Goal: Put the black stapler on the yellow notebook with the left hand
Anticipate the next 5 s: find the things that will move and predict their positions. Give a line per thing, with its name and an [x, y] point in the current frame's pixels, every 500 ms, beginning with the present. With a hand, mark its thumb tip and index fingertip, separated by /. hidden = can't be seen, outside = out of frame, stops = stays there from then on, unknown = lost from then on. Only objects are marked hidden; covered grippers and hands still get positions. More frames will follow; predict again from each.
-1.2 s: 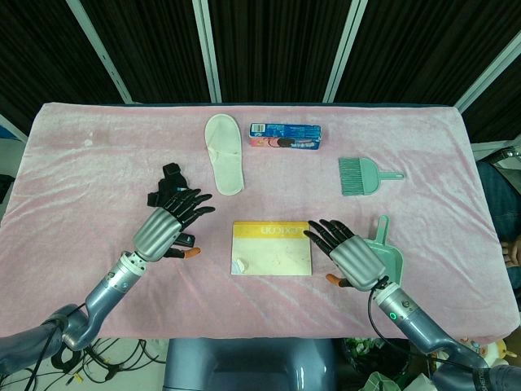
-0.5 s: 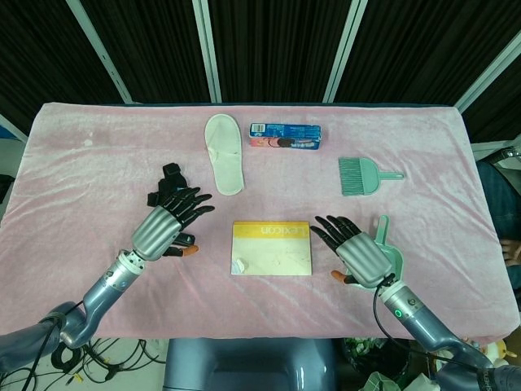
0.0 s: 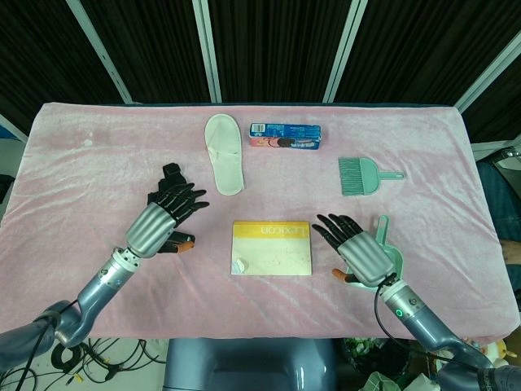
black stapler: [172, 237] [172, 237] [172, 237] [172, 237] [172, 237] [184, 229] [199, 219] [240, 229] [266, 240] [269, 237] [272, 239]
left robot hand: [194, 244]/[209, 204] [160, 231]/[178, 191] [125, 242]/[142, 201] [142, 249]/[161, 214] [162, 244]/[177, 220] [178, 234]/[190, 214] [194, 224]/[202, 206] [237, 233]/[246, 215] [263, 247]/[274, 225] [265, 246]/[278, 223] [268, 248]/[281, 221]
right robot hand: [332, 270]/[312, 225] [365, 261]/[352, 213] [414, 275]/[418, 226] [413, 281]/[418, 233] [411, 282]/[415, 234] [411, 281]/[415, 234] [411, 281]/[416, 234] [413, 280]/[418, 233] stops
person's left hand: [501, 242]/[503, 252] outside outside [496, 228]/[493, 235] [495, 225]/[493, 233] [495, 224]/[492, 231] [494, 224]/[492, 231] [497, 228]/[495, 234] [499, 233]/[497, 240] stops

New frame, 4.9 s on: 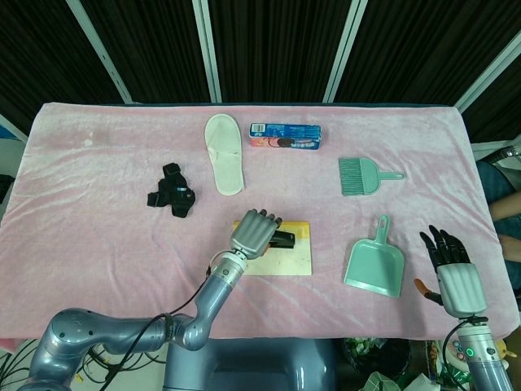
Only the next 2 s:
left robot hand: [269, 247]/[281, 223] [265, 251]/[282, 213] [193, 255]/[200, 215] [121, 259]/[118, 217] [49, 263]/[36, 218]
right robot hand: [415, 279]/[420, 232] [416, 279]/[422, 232] [423, 279]/[431, 231] [430, 278]/[440, 229] [437, 277]/[449, 228]

